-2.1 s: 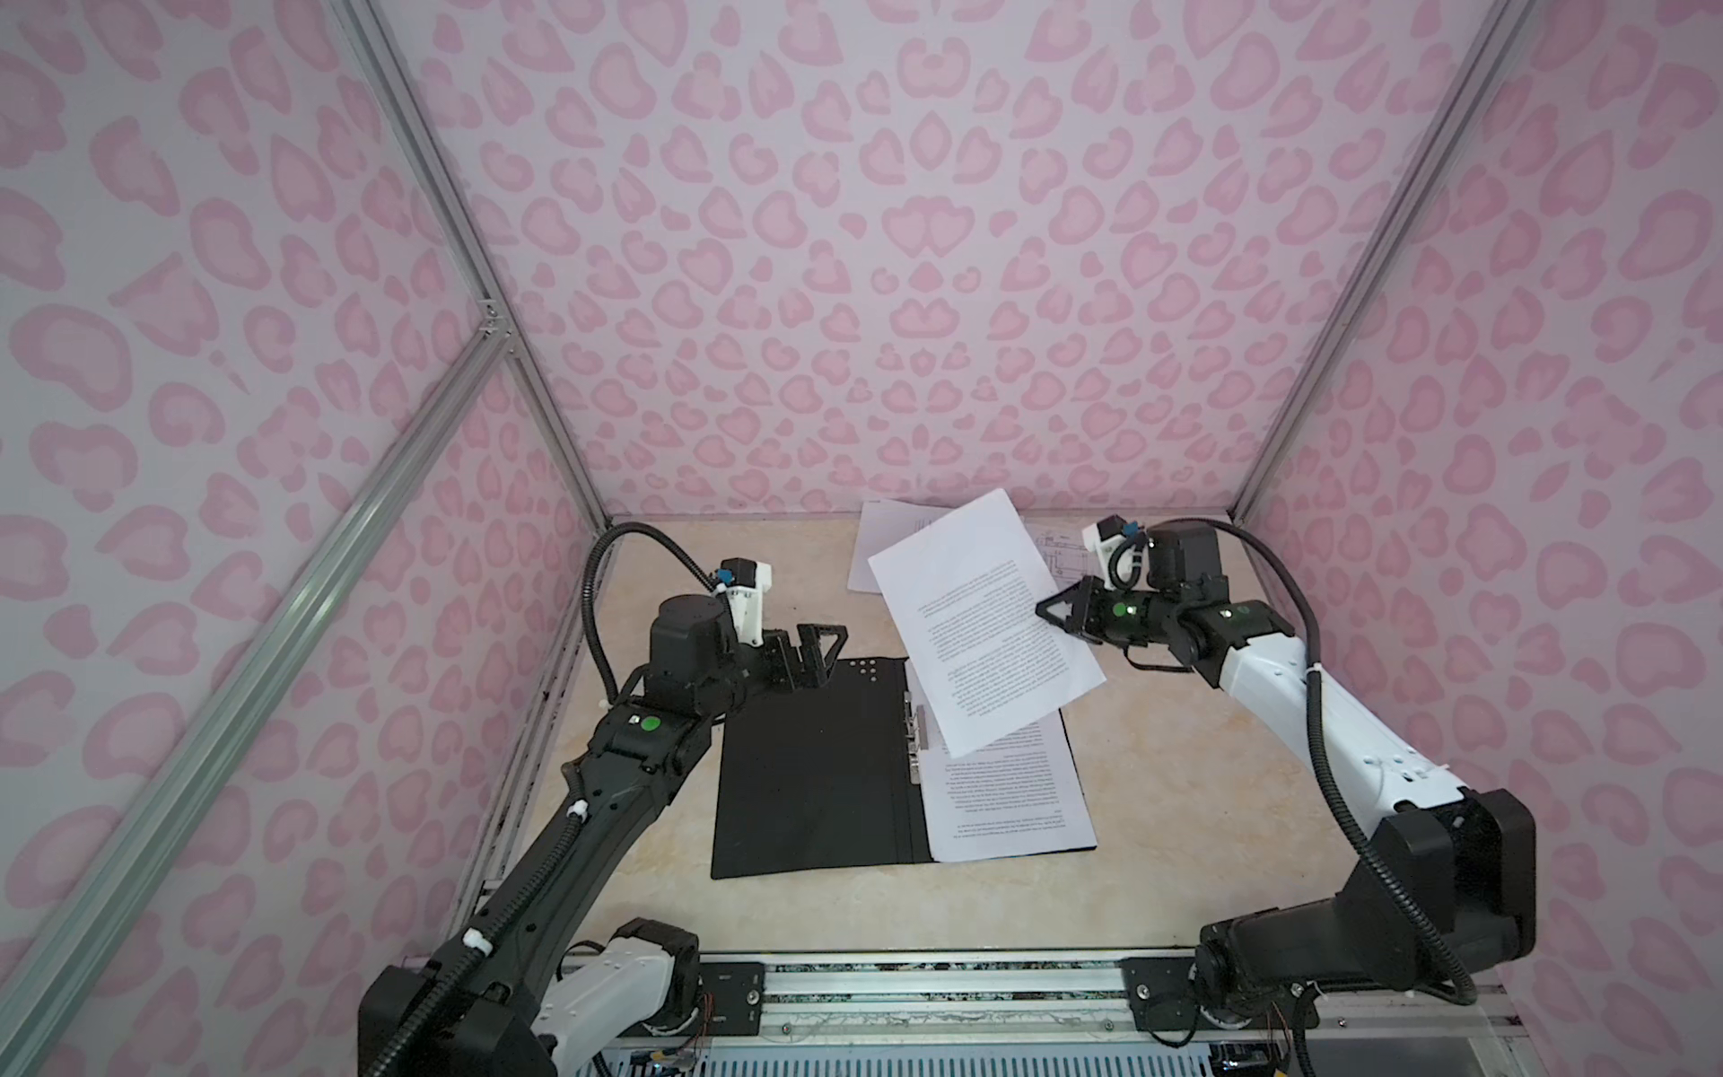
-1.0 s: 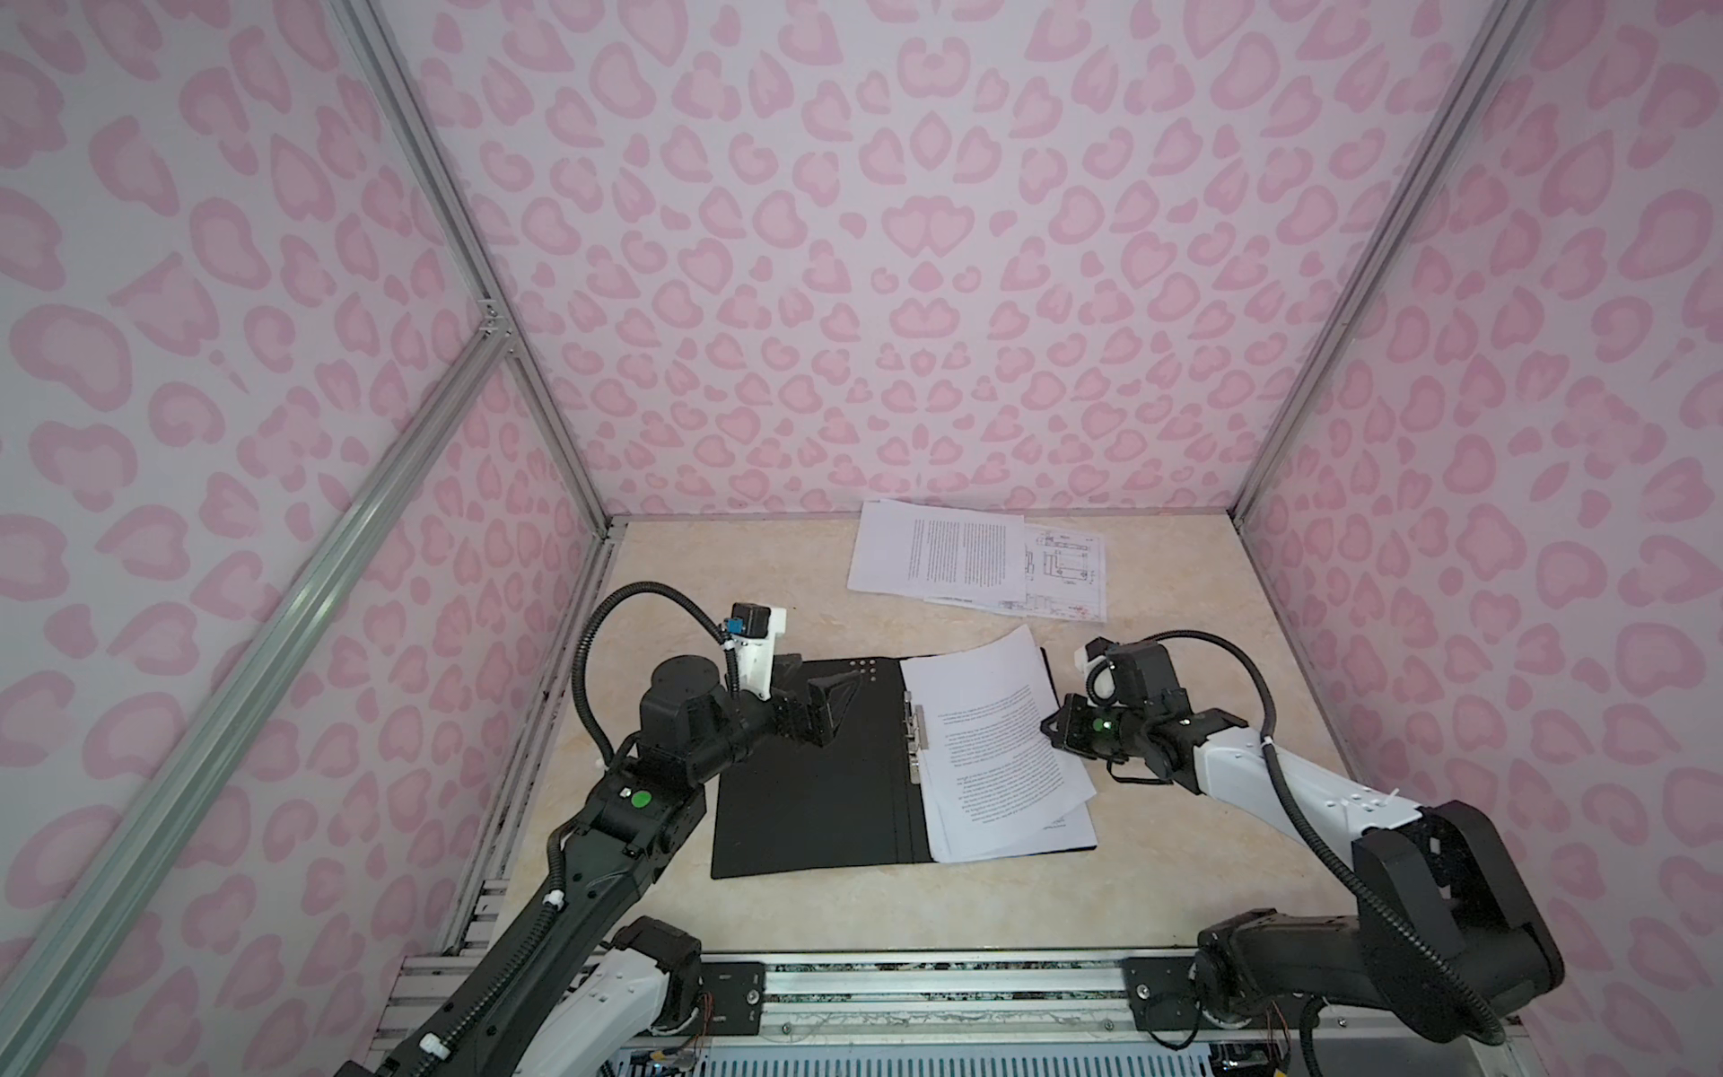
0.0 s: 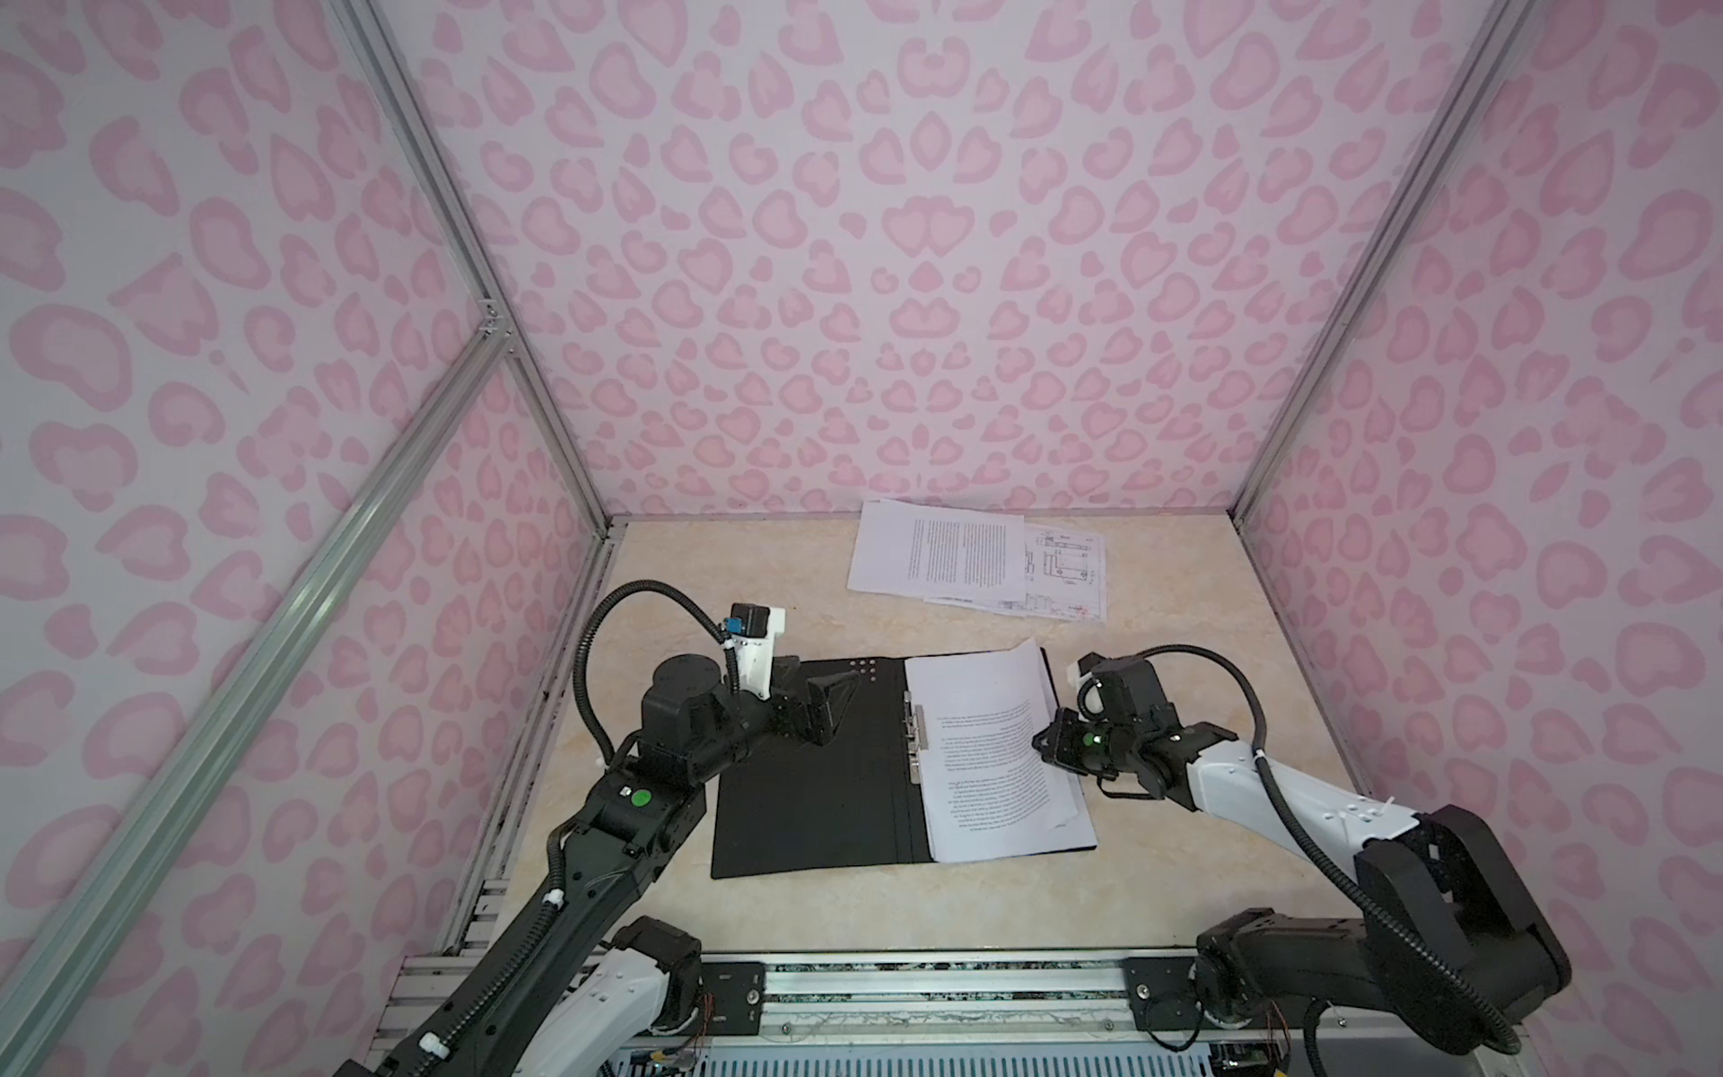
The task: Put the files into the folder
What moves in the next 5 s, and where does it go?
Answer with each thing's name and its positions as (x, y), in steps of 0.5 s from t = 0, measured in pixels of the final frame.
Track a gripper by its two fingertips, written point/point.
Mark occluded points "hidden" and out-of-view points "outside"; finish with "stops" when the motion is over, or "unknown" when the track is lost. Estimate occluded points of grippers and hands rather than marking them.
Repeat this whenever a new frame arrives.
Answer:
robot's right gripper: (1033, 741)/(1035, 742) (1028, 740)/(1042, 745) (1038, 749)/(1072, 762) (1043, 761)/(1080, 774) (1039, 764)/(1073, 777) (1052, 678)/(1084, 693) (1012, 584)/(1032, 599) (1000, 583)/(1015, 600) (999, 575)/(1012, 593) (1003, 588)/(1017, 609) (1000, 571)/(1011, 588)

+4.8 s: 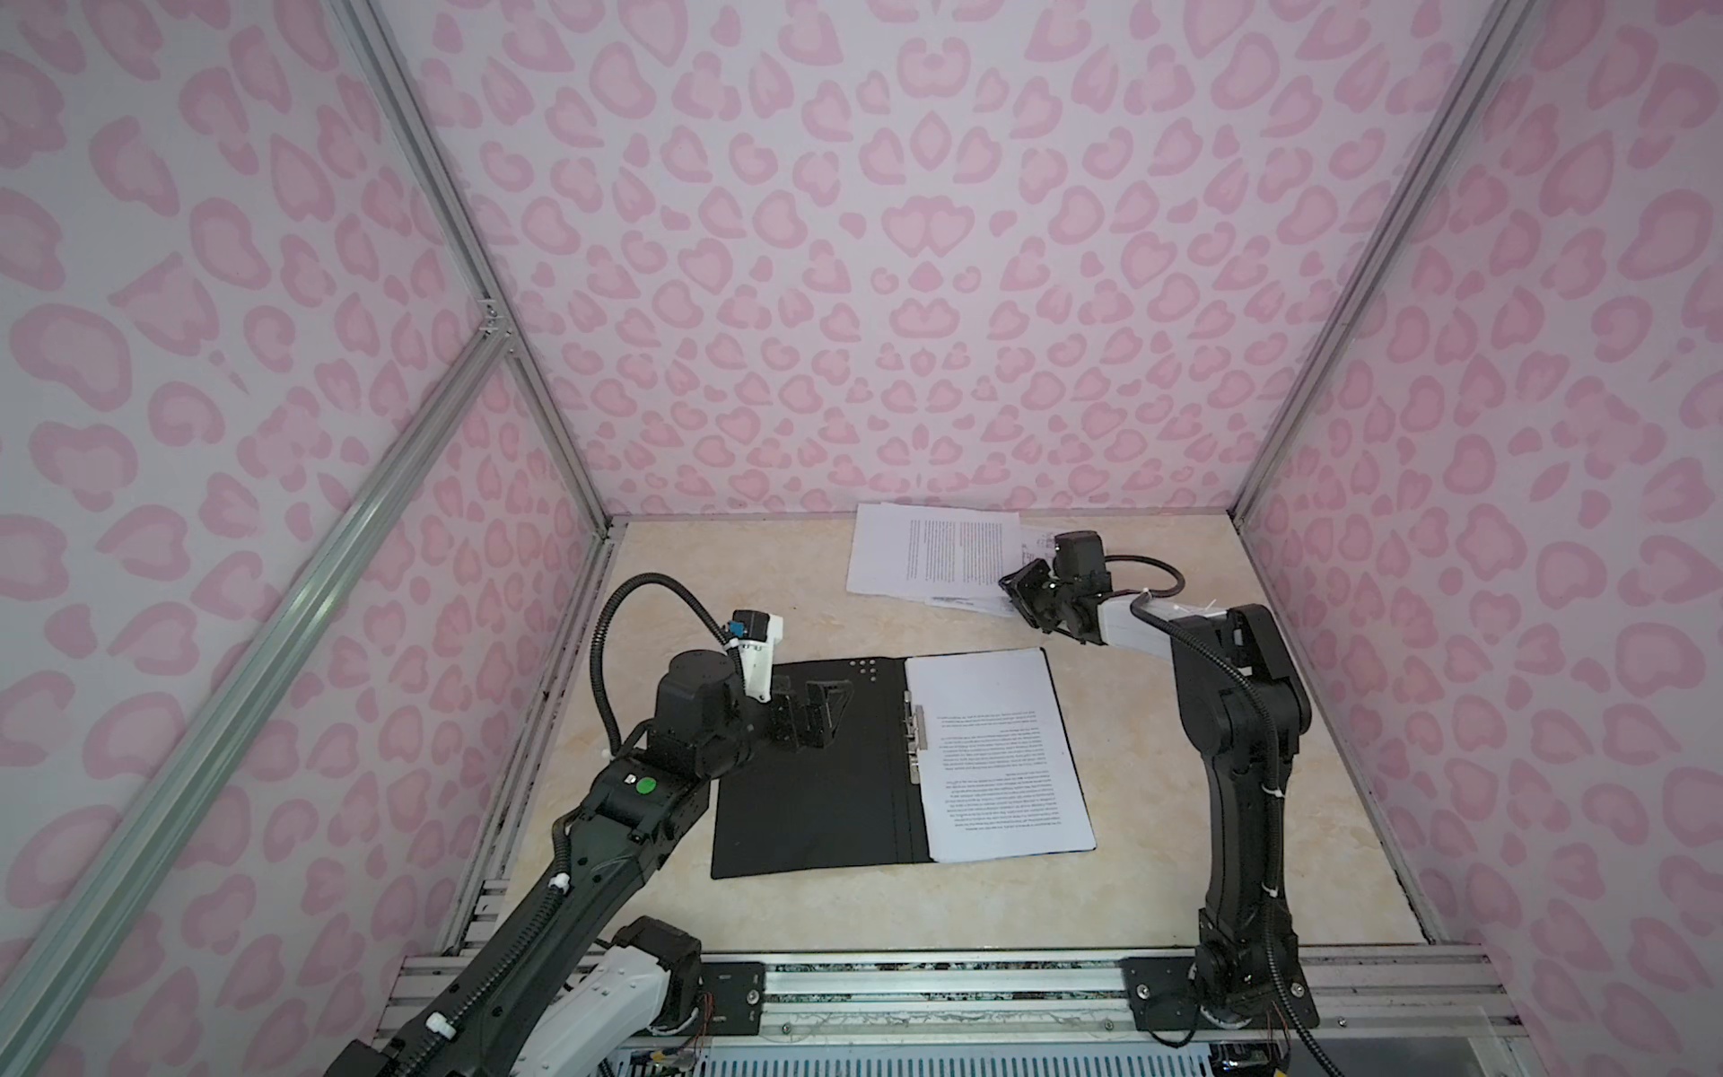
printed text sheet: (937, 552) (929, 546) (927, 544) (940, 551) (972, 576) (1012, 646) (1006, 701) (1006, 731) (1030, 734) (1032, 738) (1019, 743)
robot's left gripper: (790, 680)/(849, 686) (791, 681)/(850, 687) (790, 679)/(849, 686) (791, 651)/(849, 659) (794, 650)/(853, 681) (812, 656)/(866, 696) (828, 666)/(880, 706) stops
robot's right gripper: (1001, 580)/(1012, 597) (987, 554)/(997, 574) (998, 569)/(998, 570) (1000, 501)/(1000, 502) (1018, 529)/(1019, 529) (1015, 577)/(1016, 577) (1068, 613)/(1069, 613) (1089, 645)/(1090, 644) (1081, 641)/(1082, 641) (1052, 642)/(1053, 642) (1035, 644)/(1036, 643)

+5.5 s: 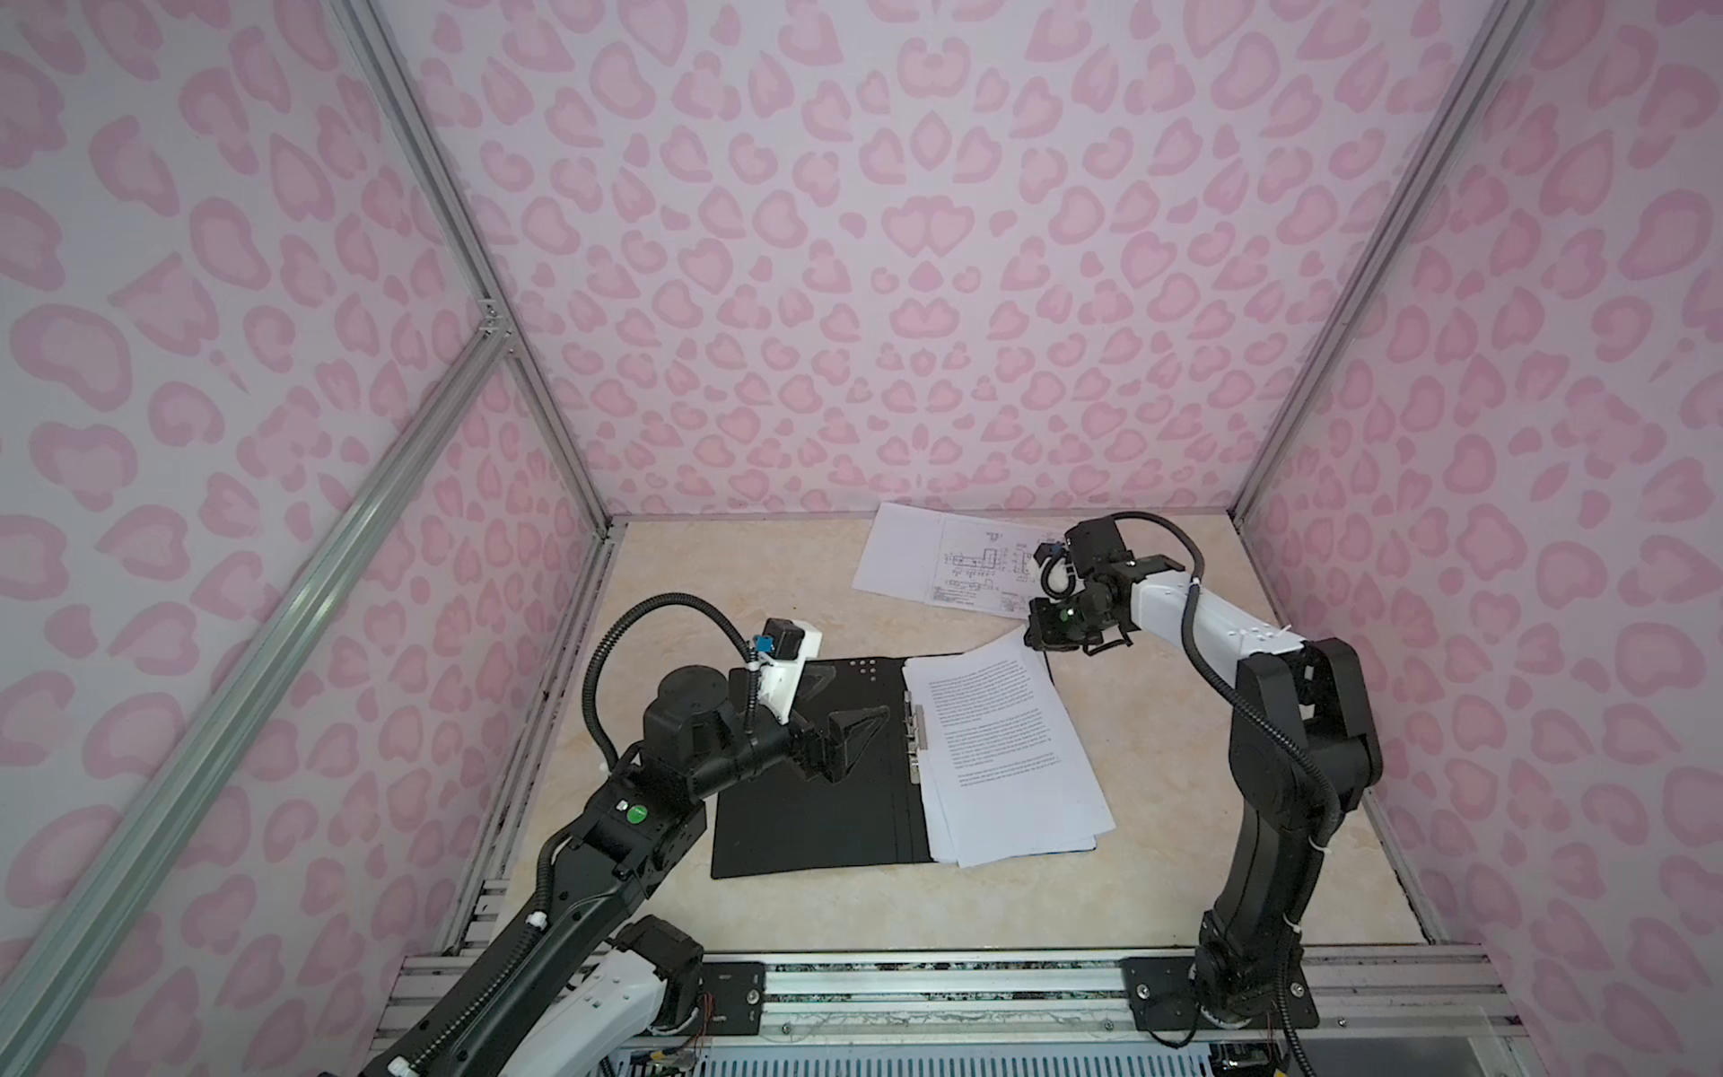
robot's left gripper: (836, 671)/(886, 711) (836, 674)/(886, 713) (837, 674)/(887, 714) (837, 675)/(887, 714) (838, 675)/(888, 715) (839, 676)/(889, 716) (839, 676)/(889, 716) (845, 716)/(900, 733) (822, 802)/(880, 798) (823, 803)/(880, 798) (830, 777)/(887, 769)
robot's right gripper: (1026, 640)/(1028, 640) (1028, 644)/(1030, 644) (1032, 646)/(1034, 647) (1035, 656)/(1036, 657) (1032, 656)/(1033, 656) (1030, 653)/(1044, 658) (1040, 655)/(1068, 663) (1072, 760)/(1098, 766) (1053, 793)/(1077, 799) (1052, 770)/(1085, 778) (1031, 666)/(1066, 674)

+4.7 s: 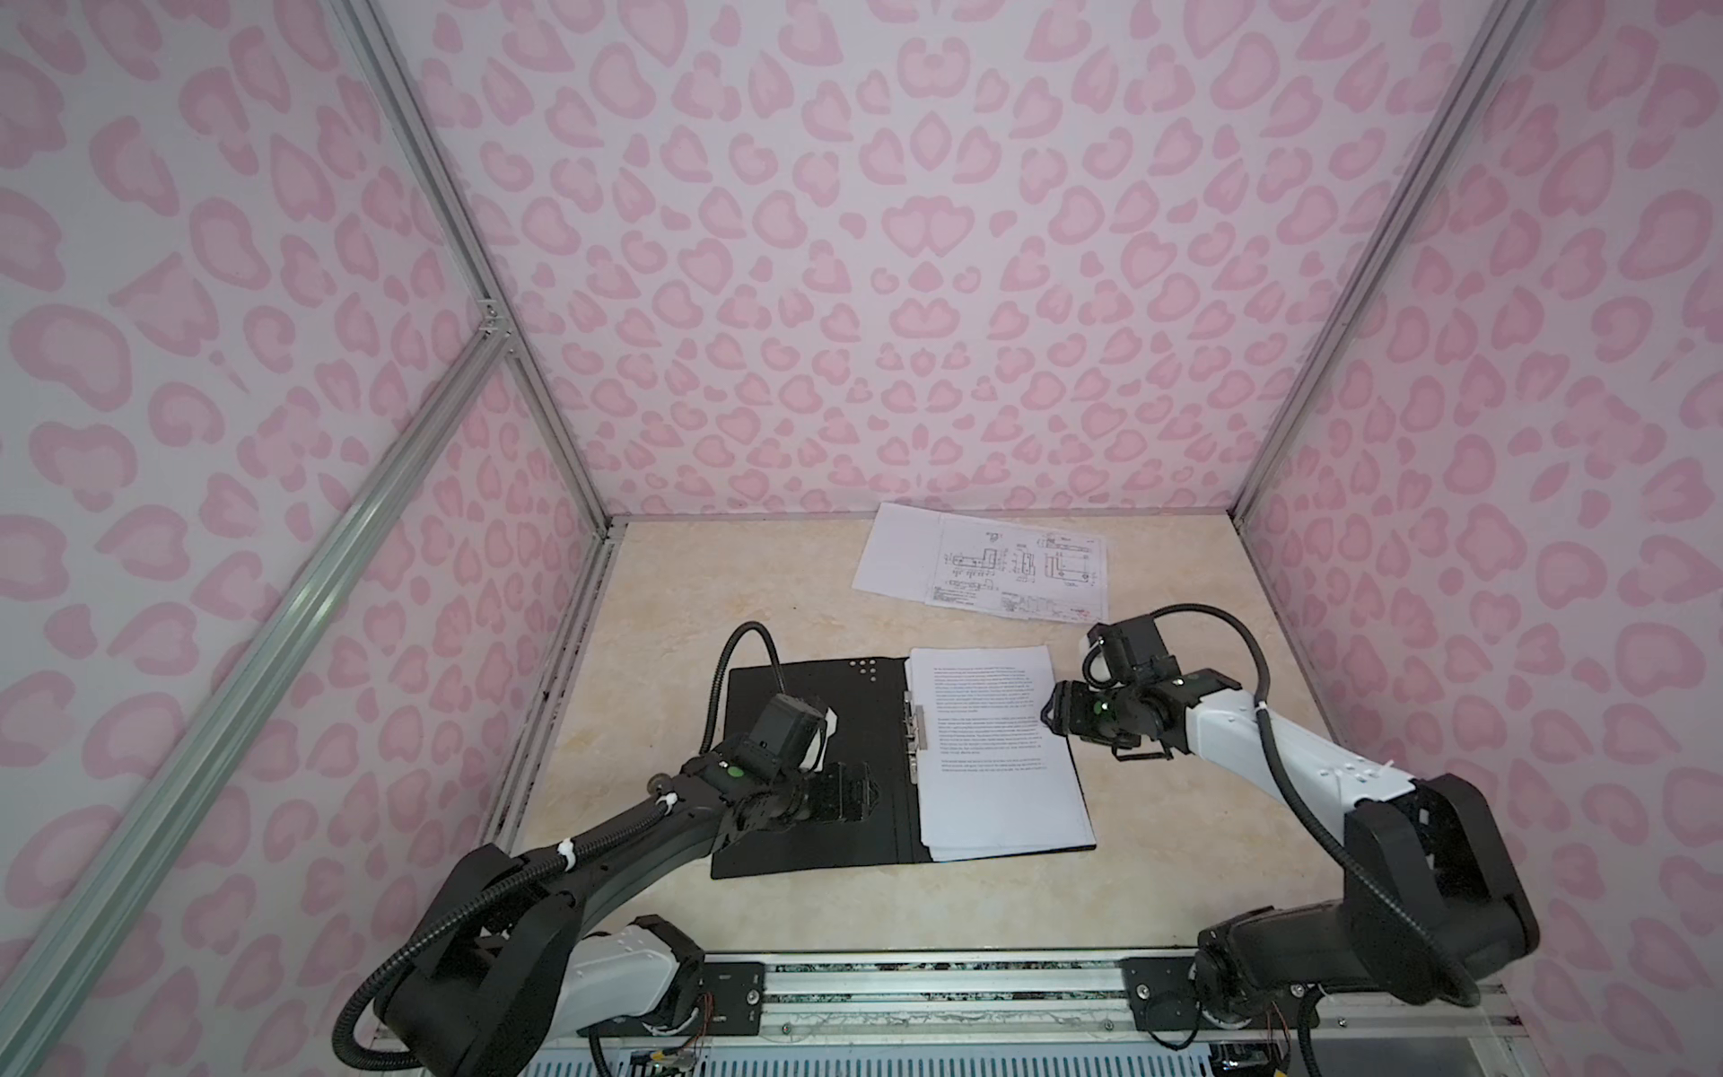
robot's left gripper: (824, 802)/(880, 796) (829, 772)/(885, 761) stops
robot's right gripper: (1045, 716)/(1083, 724) (1019, 651)/(1052, 659) (1020, 653)/(1052, 662) (1015, 654)/(1044, 664) (1024, 645)/(1054, 656) (1018, 652)/(1047, 663) (1012, 649)/(1041, 661) (1014, 651)/(1046, 660) (1011, 652)/(1042, 661) (1013, 651)/(1044, 661) (1033, 705)/(1068, 717)

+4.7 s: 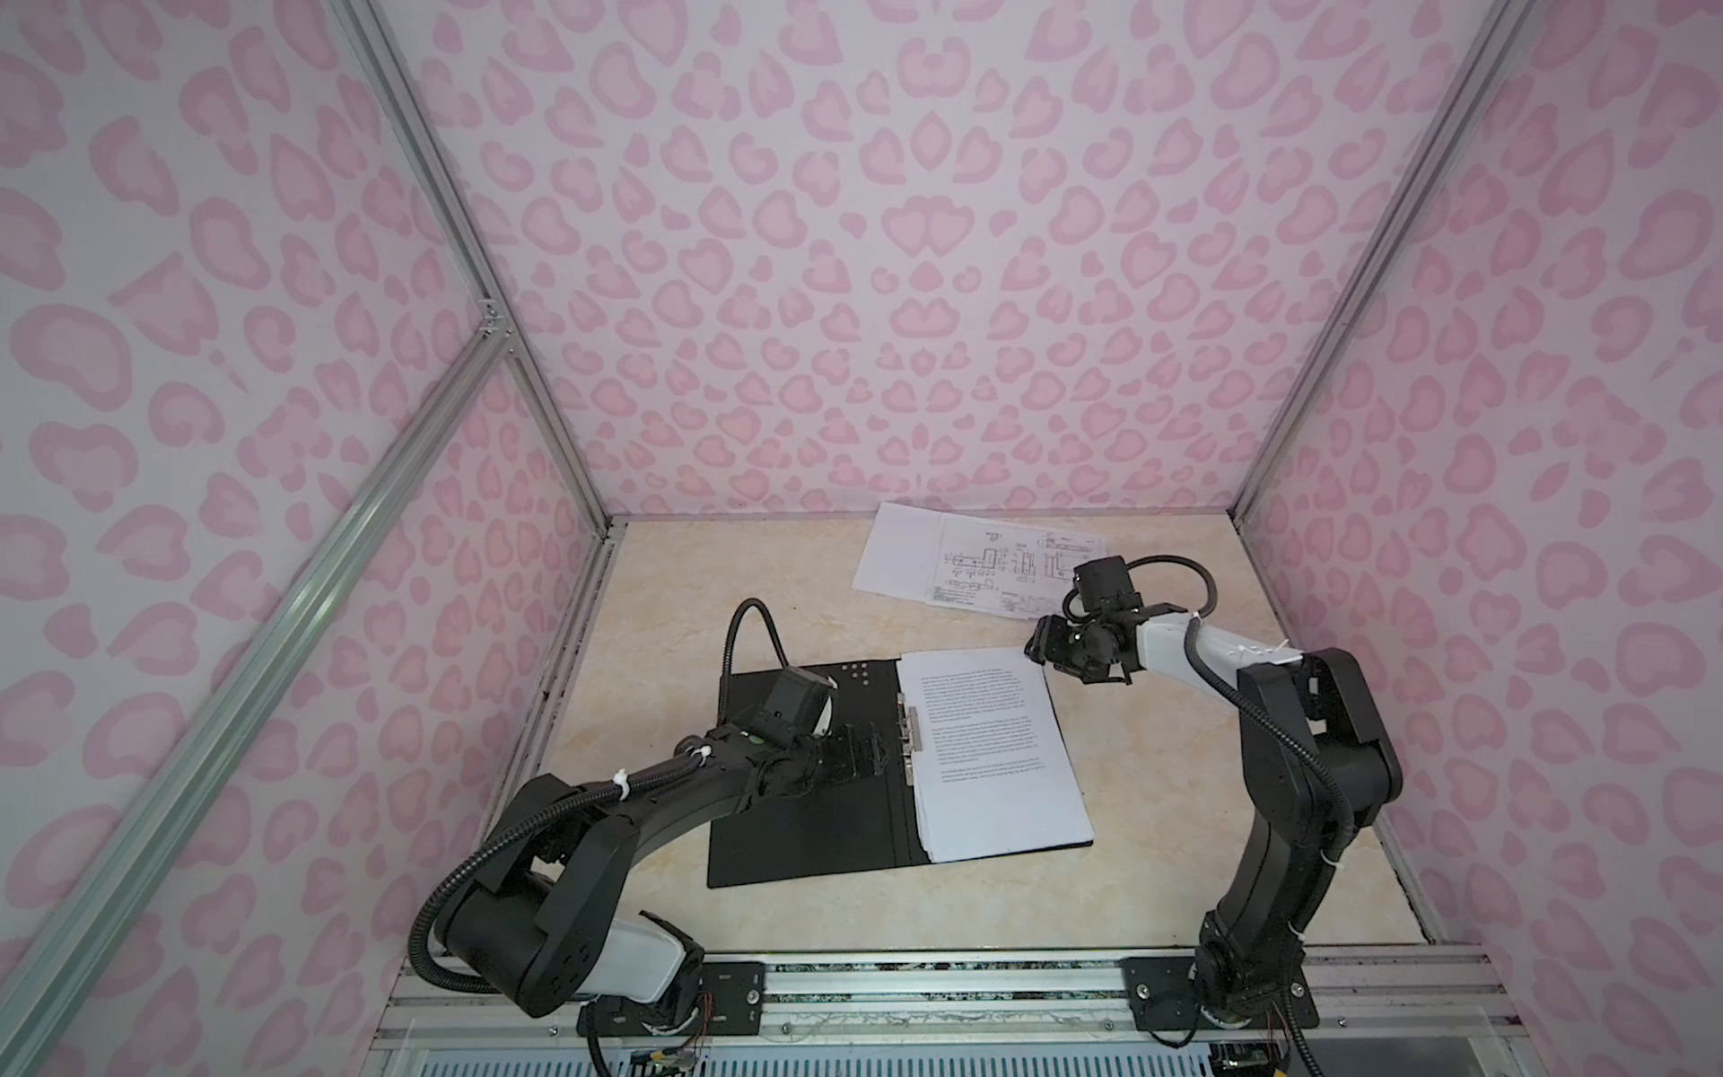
robot's left gripper: (833, 769)/(887, 755) (833, 774)/(887, 760) (833, 774)/(886, 760) (830, 771)/(884, 758) (828, 773)/(883, 759) (828, 774)/(883, 760) (837, 726)/(892, 715) (820, 725)/(877, 714) (816, 717)/(873, 704) (796, 691)/(858, 693) (785, 694)/(847, 716)
robot's right gripper: (1026, 650)/(1058, 662) (1027, 739)/(1063, 750) (1023, 732)/(1060, 743) (1026, 713)/(1062, 724) (1025, 731)/(1061, 741) (1024, 733)/(1060, 744) (1073, 642)/(1113, 678) (1078, 602)/(1094, 633) (1083, 602)/(1085, 610) (1095, 570)/(1097, 571) (1075, 538)/(1077, 538)

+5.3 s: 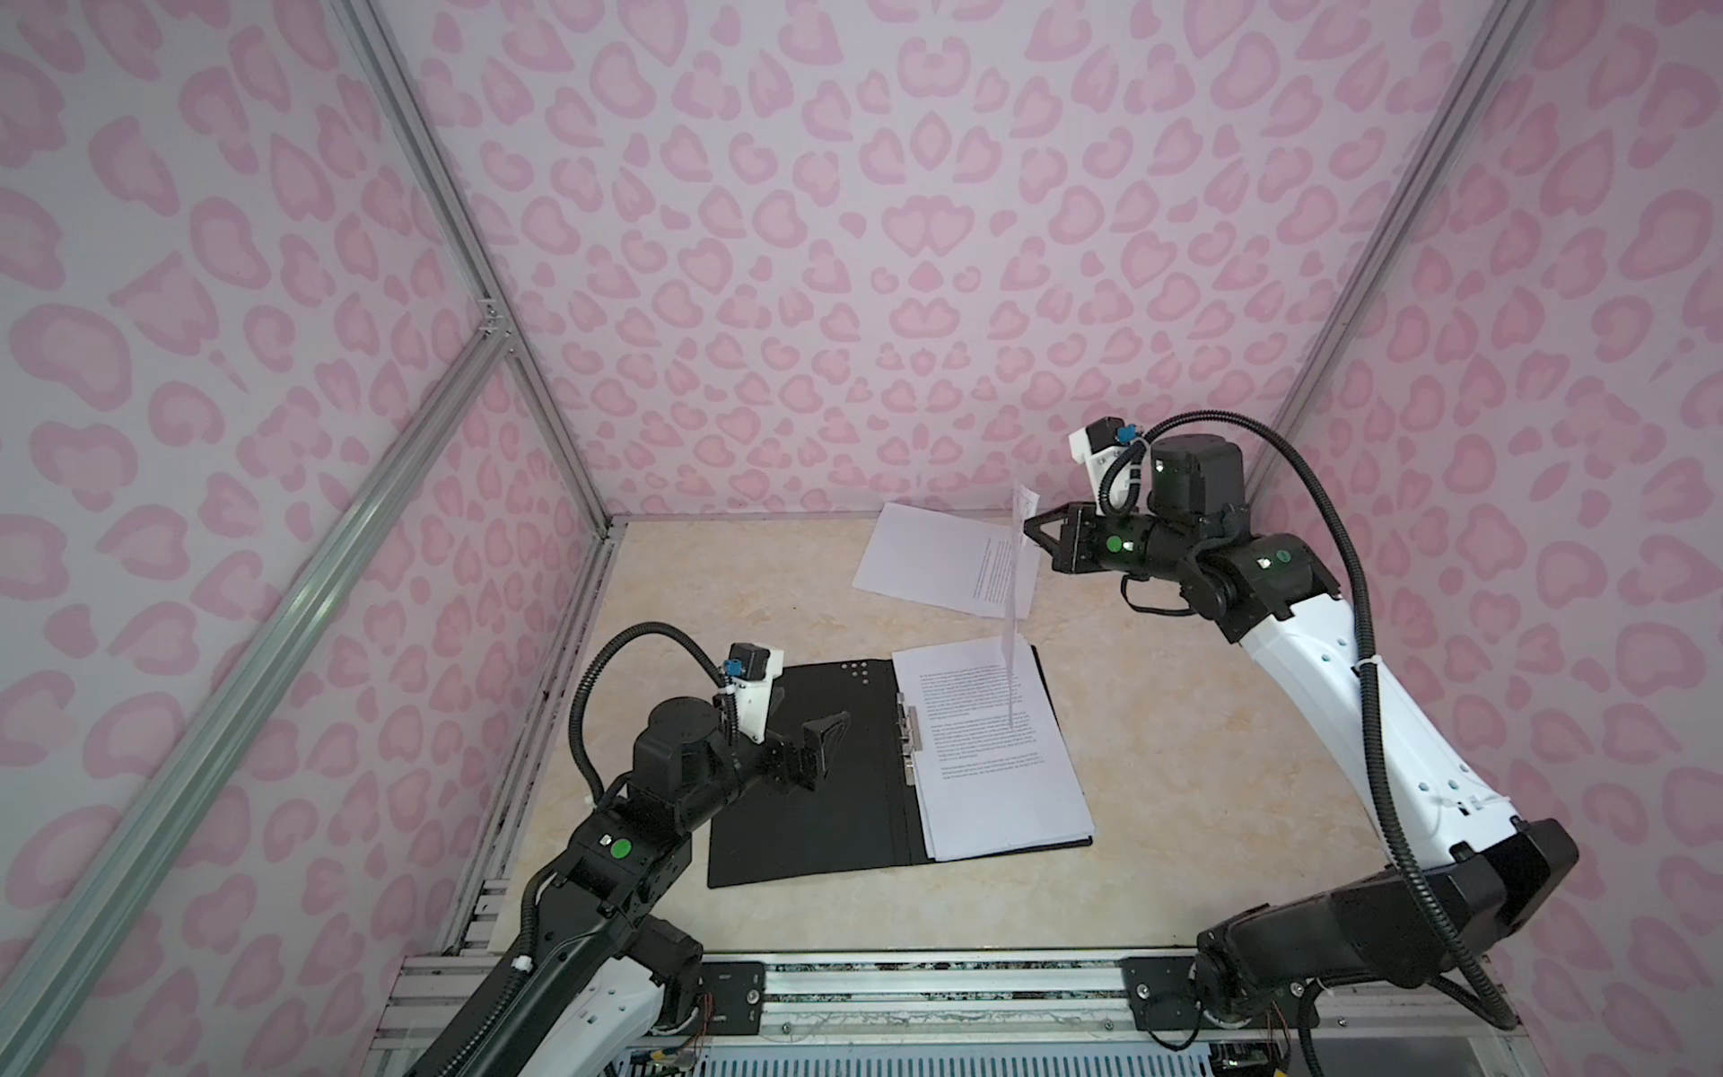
technical diagram sheet: (1018, 600) (1003, 672) (1003, 743) (1003, 755) (999, 757) stops
robot's left gripper: (784, 692)/(845, 716) (780, 691)/(842, 718) (780, 693)/(842, 719) (782, 697)/(844, 722) (784, 700)/(845, 723) (802, 740)/(861, 737) (792, 778)/(850, 764) (788, 782)/(846, 768) (788, 781)/(845, 766) (807, 771)/(863, 759) (827, 768)/(882, 755)
robot's right gripper: (1025, 525)/(1026, 525) (1002, 588)/(1003, 588) (1053, 644)/(1054, 644) (1047, 636)/(1048, 636) (1049, 660)/(1060, 661) (1007, 799)/(1031, 791) (984, 892)/(1011, 876) (951, 885)/(979, 869) (944, 876)/(971, 861) (968, 791)/(1008, 784) (1028, 678)/(1063, 687)

